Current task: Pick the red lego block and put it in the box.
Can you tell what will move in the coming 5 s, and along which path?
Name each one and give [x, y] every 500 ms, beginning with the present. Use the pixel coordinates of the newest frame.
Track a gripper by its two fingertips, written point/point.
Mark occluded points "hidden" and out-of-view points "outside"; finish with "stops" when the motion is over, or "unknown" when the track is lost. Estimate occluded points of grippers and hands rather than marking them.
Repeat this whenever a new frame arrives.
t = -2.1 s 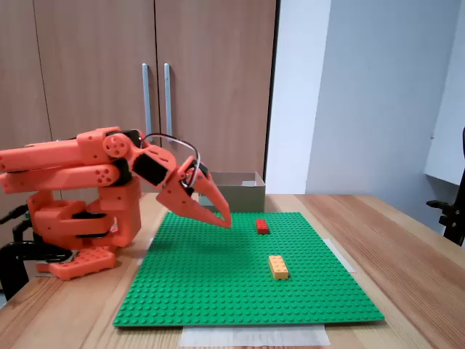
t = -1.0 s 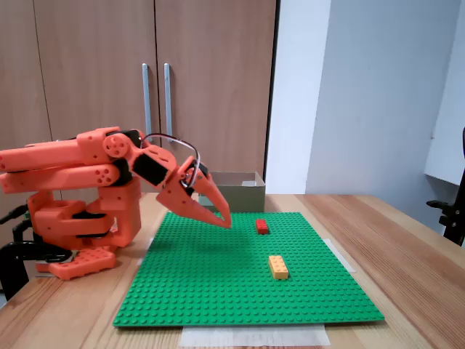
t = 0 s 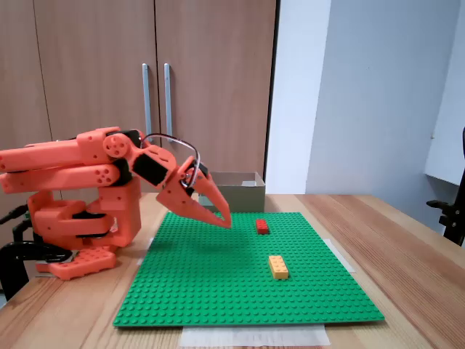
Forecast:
gripper: [226, 237]/[226, 237] [226, 237]/[226, 237] [226, 236]/[226, 236] [225, 237]/[225, 237] [221, 230]/[221, 230] [219, 211]/[220, 210] [223, 198]/[232, 193] [234, 208]/[249, 203] [247, 214]/[262, 209] [258, 228]/[273, 224] [261, 229]/[277, 225]

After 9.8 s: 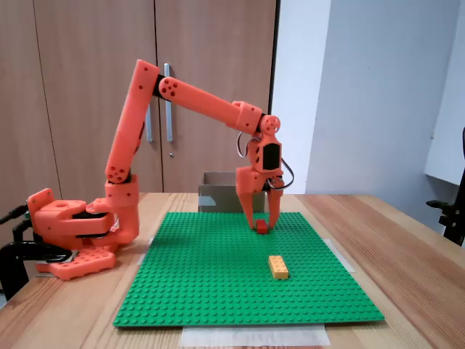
red lego block: [262, 226] [260, 227] [259, 227] [259, 200] [253, 176] [245, 156] [237, 152] [235, 169] hidden hidden hidden
gripper: [256, 230]/[271, 229] [257, 230]/[264, 229] [255, 230]/[261, 230] [257, 205]/[264, 203] [253, 180]/[259, 177] [243, 160]/[247, 157] [228, 152]/[231, 149] [233, 172]/[237, 169] [231, 196]/[235, 195] [231, 197]/[235, 195] [228, 196]/[239, 191]

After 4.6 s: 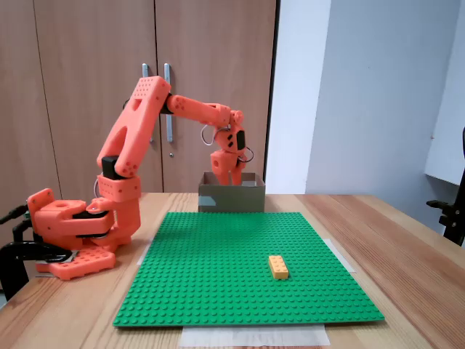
gripper: [231, 197]/[235, 196] [230, 192]/[240, 187] [240, 160]/[248, 152] [257, 158]/[261, 153] [248, 180]/[251, 176] [235, 199]/[237, 197] [226, 215]/[227, 214] [221, 232]/[221, 232] [222, 236]/[222, 236] stops

